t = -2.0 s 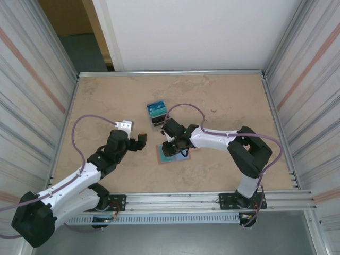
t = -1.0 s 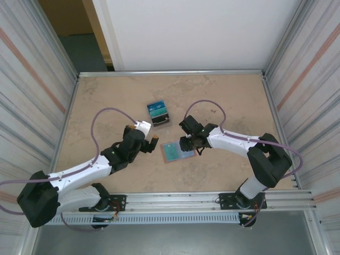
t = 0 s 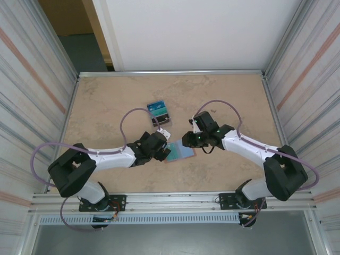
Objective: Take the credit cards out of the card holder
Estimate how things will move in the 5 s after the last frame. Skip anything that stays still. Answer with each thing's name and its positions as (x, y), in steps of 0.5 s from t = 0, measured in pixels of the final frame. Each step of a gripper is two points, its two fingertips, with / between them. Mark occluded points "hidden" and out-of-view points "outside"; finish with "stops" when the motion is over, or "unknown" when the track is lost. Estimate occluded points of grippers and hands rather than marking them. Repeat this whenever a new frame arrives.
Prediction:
robot's right gripper: (183, 141)/(188, 141) (177, 148)/(181, 148) (175, 149)/(178, 150) (175, 150)/(178, 150) (174, 148)/(176, 148) (174, 148)/(175, 149) (173, 148)/(174, 149) (174, 150)/(174, 150) (177, 150)/(177, 150) (181, 149)/(181, 149) (181, 148)/(181, 148)

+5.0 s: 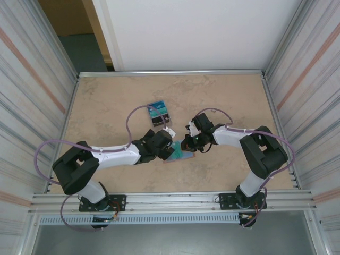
teal credit card: (176, 150) (178, 150) (176, 150) (179, 147) (180, 145) (176, 143) (171, 143) (171, 145) (169, 144) (169, 139) (169, 137)
robot's left gripper: (156, 134)/(170, 146) (158, 135)/(172, 148) (158, 136)/(172, 148) (158, 136)/(172, 148) (156, 130)/(171, 141) (148, 121)/(162, 133) (161, 134)/(164, 144) (170, 144)/(170, 145) (168, 144)/(168, 144) (164, 140)/(164, 140) (165, 139)/(165, 139)
robot's right gripper: (181, 148)/(181, 148) (182, 147)/(182, 147) (178, 146)/(180, 147) (179, 147)/(179, 147) (185, 142)/(185, 142) (177, 141)/(177, 141) (173, 141)/(173, 141) (174, 144)/(175, 144) (177, 142)/(183, 132) (177, 141)/(180, 132) (173, 141)/(174, 137)

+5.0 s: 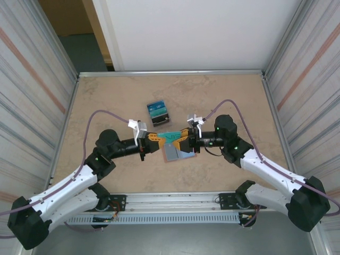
teal credit card: (169, 137) (169, 138) (169, 143) (167, 139) (165, 130) (162, 120) (159, 112) (159, 111) (160, 110) (159, 112) (158, 112)
robot's left gripper: (165, 139)/(165, 139) (164, 138)/(165, 141) (160, 127)/(163, 138) (167, 135)/(168, 143) (168, 143)/(169, 143) (160, 118)/(160, 119) (159, 108)/(159, 109) (159, 108)/(159, 109) (160, 107)/(160, 107) (160, 105)/(161, 107) (156, 102)/(159, 107)
robot's right gripper: (173, 141)/(174, 137) (173, 141)/(173, 140) (174, 144)/(174, 144) (173, 147)/(173, 147) (173, 148)/(173, 146) (178, 140)/(189, 126) (182, 131)/(197, 121) stops

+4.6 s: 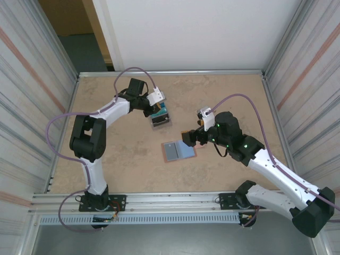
robot's left gripper: (160, 105)/(161, 107) (151, 98)/(158, 109) (124, 119)/(142, 126) (111, 128)/(130, 129) (111, 130)/(131, 131) (111, 130)/(131, 131) (112, 130)/(131, 132) (119, 128)/(138, 132) (125, 125)/(144, 131) (136, 124)/(153, 134) (151, 134)/(165, 147)
robot's right gripper: (183, 131)/(198, 121) (180, 134)/(195, 126) (171, 145)/(180, 141) (166, 152)/(172, 149) (165, 154)/(173, 150) (166, 155)/(173, 151) (171, 151)/(173, 150) (168, 153)/(169, 153) (173, 152)/(176, 150) (184, 148)/(189, 146) (191, 142)/(195, 142)

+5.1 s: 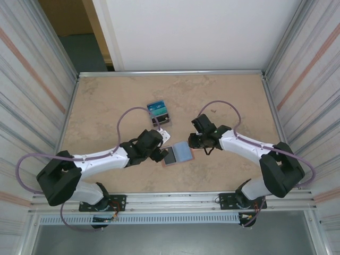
robot's right gripper: (191, 141)/(196, 141) (181, 144)/(185, 144) (174, 149)/(176, 149) (172, 151)/(174, 151) (173, 153)/(175, 153) (173, 153)/(176, 154) (173, 153)/(174, 154) (173, 152)/(173, 152) (174, 151)/(174, 151) (176, 151)/(176, 151) (180, 151)/(180, 151)

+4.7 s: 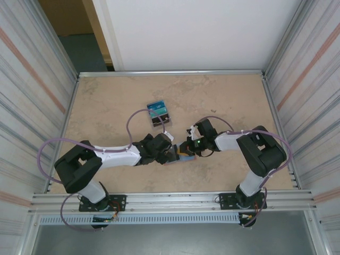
black credit card: (173, 153) (174, 153) (176, 152) (176, 151) (175, 152) (181, 148) (180, 144) (173, 143) (171, 143) (170, 141) (168, 139)
robot's left gripper: (154, 140)/(168, 152) (153, 140)/(167, 152) (157, 136)/(171, 149) (159, 138)/(172, 151) (159, 139)/(173, 152) (156, 135)/(171, 148) (152, 125)/(168, 138) (163, 130)/(168, 143) (169, 143)/(169, 144) (166, 142)/(166, 142) (164, 139)/(164, 139)
robot's right gripper: (178, 151)/(178, 151) (181, 151)/(181, 151) (182, 150)/(182, 150) (181, 149)/(181, 150) (177, 151)/(178, 151) (183, 146)/(183, 146) (182, 144)/(182, 144) (173, 141)/(173, 141) (172, 143)/(172, 143) (177, 138)/(185, 128) (176, 141)/(181, 132)

